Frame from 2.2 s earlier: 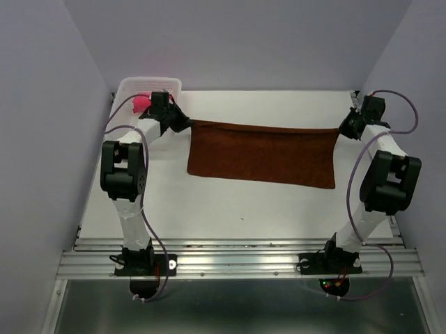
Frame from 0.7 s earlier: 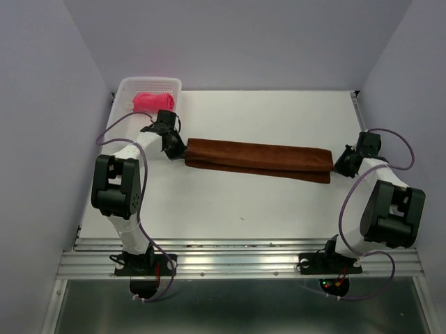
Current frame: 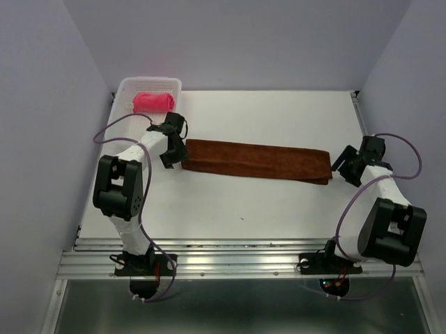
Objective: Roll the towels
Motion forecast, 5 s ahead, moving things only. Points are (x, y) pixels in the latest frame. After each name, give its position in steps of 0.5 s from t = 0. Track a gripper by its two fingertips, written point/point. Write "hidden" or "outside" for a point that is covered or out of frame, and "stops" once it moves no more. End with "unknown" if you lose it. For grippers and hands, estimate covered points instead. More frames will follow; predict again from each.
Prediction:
brown towel: (256, 161) (256, 161) (258, 162) (272, 162) (274, 161) (262, 159) (253, 159) (250, 159) (250, 159) (246, 159) (243, 159)
robot's left gripper: (173, 167)/(185, 162) (188, 143)/(207, 136) (190, 148)/(208, 142) (189, 147)/(207, 141) (189, 146)/(209, 139) (189, 155)/(209, 148) (186, 161)/(206, 154) (194, 160)/(207, 155) (212, 163)/(213, 162) stops
robot's right gripper: (333, 169)/(347, 179) (327, 162)/(341, 170) (321, 168)/(326, 171) (341, 169)/(341, 169) (339, 138)/(339, 138) (282, 135)/(282, 135) (245, 146)/(245, 146) (243, 144)/(243, 144) (243, 143)/(243, 143) (230, 142)/(230, 142) (220, 149)/(220, 149)

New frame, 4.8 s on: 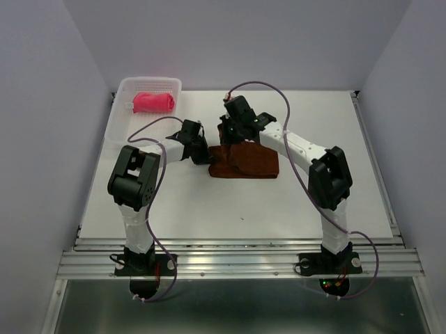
brown towel: (243, 159) (242, 160) (238, 160) (238, 164) (235, 175) (228, 179) (224, 181) (224, 180) (223, 180) (223, 178) (223, 176)
robot's left gripper: (214, 162)/(214, 162) (203, 164)/(210, 161) (184, 157)/(198, 148) (219, 161)/(236, 157) (203, 165)/(220, 160) (210, 153)/(226, 149) (190, 162)/(209, 155) (178, 184)/(196, 175) (175, 184)/(194, 175) (179, 185)/(198, 178) (189, 196)/(208, 190)
robot's right gripper: (221, 143)/(221, 143) (211, 153)/(219, 152) (220, 140)/(241, 138) (249, 149)/(267, 151) (225, 204)/(243, 199) (214, 213)/(226, 191) (223, 222)/(227, 202) (225, 214)/(225, 210) (219, 208)/(220, 206) (220, 198)/(221, 197) (222, 195)/(224, 194)

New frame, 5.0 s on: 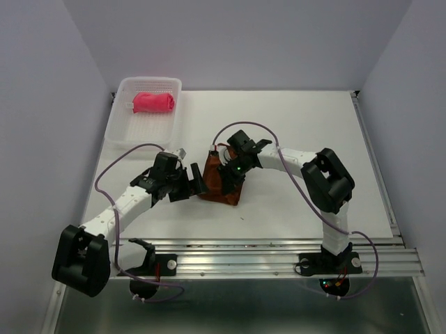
brown towel: (223, 176) (222, 176) (224, 175) (227, 173) (229, 173) (228, 173) (228, 176) (228, 179) (229, 178) (233, 175) (233, 174)
robot's left gripper: (189, 196)/(208, 190) (191, 194)/(208, 188) (203, 190)/(210, 187) (210, 188)/(212, 187) (209, 188)/(211, 187) (197, 185)/(214, 178) (192, 186)/(209, 178) (200, 187)/(216, 180) (209, 187)/(217, 183) stops
robot's right gripper: (222, 195)/(224, 193) (223, 196)/(225, 193) (224, 193)/(233, 183) (221, 203)/(227, 184) (233, 203)/(238, 187) (231, 200)/(233, 197) (229, 200)/(230, 200) (231, 198)/(233, 199) (231, 195)/(235, 197) (223, 189)/(231, 181) (233, 200)/(239, 191)

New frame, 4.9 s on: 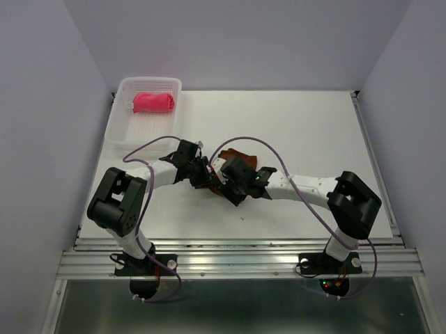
brown towel: (233, 174) (233, 174) (222, 186) (226, 183) (229, 181) (232, 179) (232, 179) (233, 178) (230, 179) (225, 183) (234, 177)
robot's left gripper: (212, 186)/(218, 184) (207, 187)/(220, 181) (194, 183)/(212, 176) (193, 188)/(212, 181) (202, 184)/(218, 178) (209, 182)/(219, 177) (208, 182)/(218, 178) (208, 182)/(218, 178) (202, 183)/(220, 175) (191, 176)/(210, 167) (198, 175)/(215, 167)
robot's right gripper: (230, 198)/(237, 188) (237, 193)/(237, 193) (223, 206)/(224, 206) (225, 197)/(226, 198) (228, 194)/(229, 194) (229, 185)/(237, 188) (217, 195)/(227, 186) (227, 200)/(236, 188) (232, 193)/(233, 192) (228, 193)/(230, 192) (235, 187)/(237, 187)

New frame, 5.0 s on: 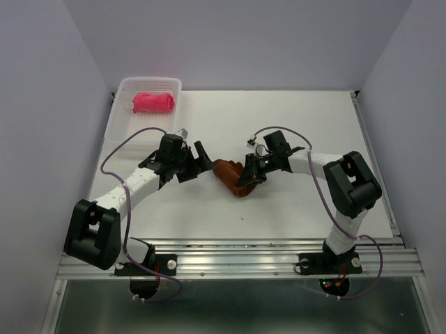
brown towel: (234, 177) (238, 175) (240, 176) (240, 177) (235, 167) (221, 142) (172, 88) (154, 98) (153, 113) (149, 119) (147, 121)
robot's left gripper: (198, 175)/(215, 167) (212, 180)/(228, 172) (223, 173)/(238, 165) (230, 180)/(245, 173) (237, 175)/(241, 173) (218, 144)/(222, 142) (167, 88)/(171, 84) (150, 99)/(153, 95) (152, 115)/(154, 111) (147, 123)/(150, 117) (142, 130)/(151, 118)
robot's right gripper: (235, 187)/(237, 187) (244, 181)/(245, 182) (248, 185)/(249, 187) (248, 186)/(249, 188) (248, 181)/(251, 185) (259, 150)/(272, 151) (261, 151)/(277, 154) (255, 148)/(271, 153) stops

